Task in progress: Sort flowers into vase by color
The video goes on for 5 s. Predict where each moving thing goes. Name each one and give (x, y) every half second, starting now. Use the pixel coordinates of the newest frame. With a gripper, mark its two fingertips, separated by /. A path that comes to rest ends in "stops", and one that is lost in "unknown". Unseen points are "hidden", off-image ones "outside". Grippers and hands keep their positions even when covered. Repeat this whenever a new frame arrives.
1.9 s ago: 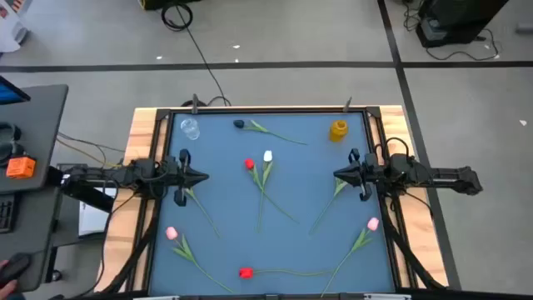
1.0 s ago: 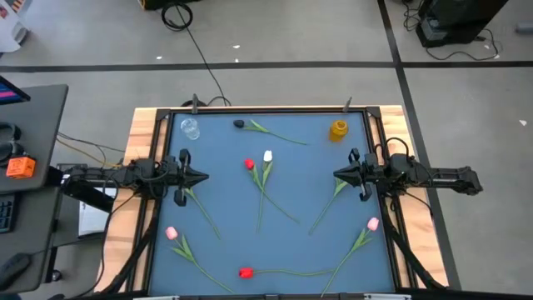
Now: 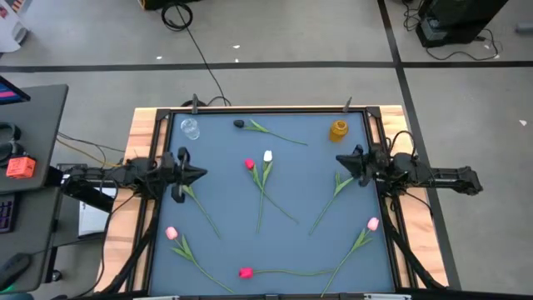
robot's left gripper: (207, 172)/(207, 173) (204, 156)/(204, 156) (216, 152)/(216, 153) (231, 153)/(234, 157) (231, 157)/(236, 164) (227, 161)/(232, 169) (225, 164)/(230, 172) (225, 167)/(229, 176) stops
robot's right gripper: (336, 156)/(336, 155) (340, 139)/(339, 139) (318, 132)/(318, 132) (304, 168)/(305, 168) (318, 190)/(325, 191) (334, 214)/(343, 216) (332, 240)/(342, 243) (336, 260)/(347, 260) (356, 243)/(367, 244) (360, 240)/(371, 241) (359, 239)/(360, 239)

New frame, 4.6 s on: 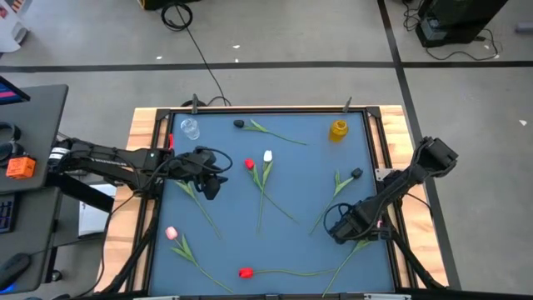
pink tulip: (356, 250) (349, 245) (341, 240) (342, 197) (344, 144) (352, 90) (345, 79) (337, 89) (337, 85) (335, 84) (341, 78)
robot's left gripper: (223, 171)/(227, 179) (223, 168)/(228, 176) (224, 166)/(228, 175) (230, 158)/(233, 167) (231, 150)/(235, 159) (231, 144)/(235, 153) stops
robot's right gripper: (359, 241)/(368, 241) (358, 237)/(360, 237) (343, 227)/(344, 227) (326, 201)/(326, 201) (331, 132)/(332, 132) (351, 83)/(352, 83) (344, 72)/(345, 72) (336, 83)/(337, 83) (334, 77)/(334, 77) (332, 84)/(332, 84) (342, 70)/(343, 70)

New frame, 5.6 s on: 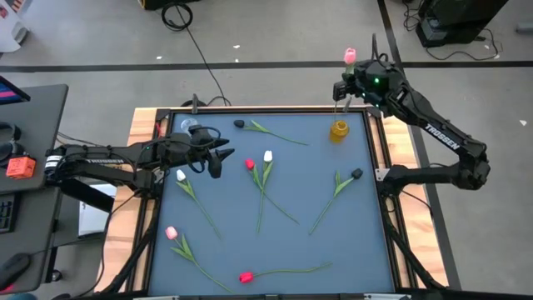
pink tulip: (343, 80) (348, 85) (346, 93) (347, 89) (343, 89) stops
robot's left gripper: (229, 141)/(234, 149) (228, 138)/(233, 146) (225, 133)/(231, 140) (222, 128)/(229, 134) (221, 131)/(228, 137) (219, 134)/(226, 141) (200, 158)/(209, 161) (192, 190)/(202, 190) (183, 238)/(193, 238) (181, 257)/(192, 258) (186, 259)/(197, 260)
robot's right gripper: (342, 76)/(343, 76) (348, 81)/(348, 81) (342, 97)/(346, 96) (351, 102)/(362, 102) (338, 125)/(348, 125) (316, 148)/(325, 148) (296, 169)/(306, 168) (294, 168)/(303, 166) (294, 164)/(303, 160) (296, 160)/(304, 156) (299, 159)/(307, 154)

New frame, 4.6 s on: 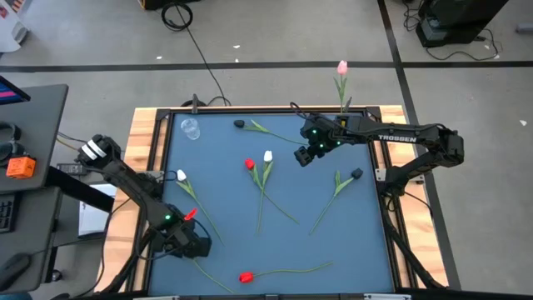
pink tulip: (192, 257) (194, 254) (195, 250) (193, 246) (189, 244) (187, 244) (187, 244) (187, 244) (187, 244) (207, 224) (238, 186)
robot's left gripper: (182, 257)/(193, 258) (184, 259)/(195, 260) (194, 252)/(201, 254) (188, 240)/(194, 242) (189, 243)/(195, 243) (188, 247)/(194, 247) (183, 243)/(192, 244) (182, 240)/(192, 241) (187, 240)/(188, 240) (209, 224)/(210, 225) (242, 191)/(243, 192)
robot's right gripper: (296, 160)/(304, 155) (300, 159)/(308, 154) (301, 156)/(308, 150) (300, 154)/(308, 148) (300, 153)/(307, 147) (303, 157)/(310, 151) (301, 164)/(308, 158) (297, 164)/(304, 158) (297, 164)/(304, 158) (279, 170)/(284, 165) (269, 184)/(273, 179)

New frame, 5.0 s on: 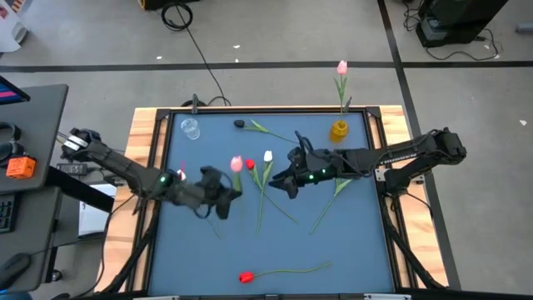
pink tulip: (238, 186) (248, 176) (257, 166) (259, 164) (259, 162) (265, 150) (294, 128) (337, 115) (356, 95) (351, 92) (341, 94)
robot's left gripper: (242, 191)/(243, 192) (260, 174)/(260, 175) (264, 172)/(264, 173) (264, 172)/(264, 172) (263, 173)/(263, 173) (258, 171)/(260, 177) (241, 165)/(245, 173) (232, 172)/(237, 180) (237, 163)/(242, 171) stops
robot's right gripper: (269, 184)/(273, 179) (266, 182)/(270, 177) (266, 181)/(268, 176) (263, 179)/(265, 175) (260, 179)/(260, 178) (263, 167)/(263, 167) (294, 141)/(294, 141) (334, 128)/(334, 128) (358, 105)/(358, 105) (351, 92)/(351, 92) (345, 97)/(348, 96)

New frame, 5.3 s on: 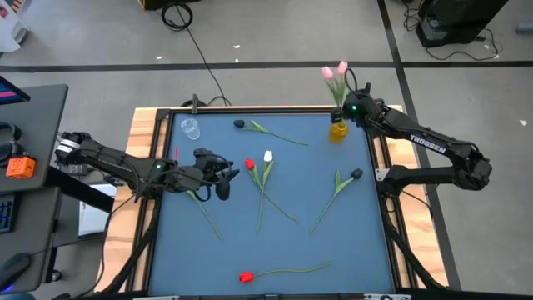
robot's left gripper: (233, 163)/(239, 170) (222, 176)/(229, 181) (210, 186)/(218, 191) (214, 187)/(219, 195) (211, 197)/(215, 205) (190, 195)/(196, 202) (189, 170)/(196, 176) (204, 158)/(211, 166) (216, 157)/(223, 163) (214, 180)/(219, 186) (217, 190)/(223, 196)
robot's right gripper: (345, 104)/(351, 103) (341, 114)/(347, 114) (320, 137)/(326, 137) (299, 177)/(305, 178) (290, 196)/(296, 196) (292, 207)/(298, 207) (292, 207)/(298, 206) (300, 211)/(307, 210) (313, 208)/(319, 206) (310, 202)/(317, 200) (297, 186)/(303, 185)

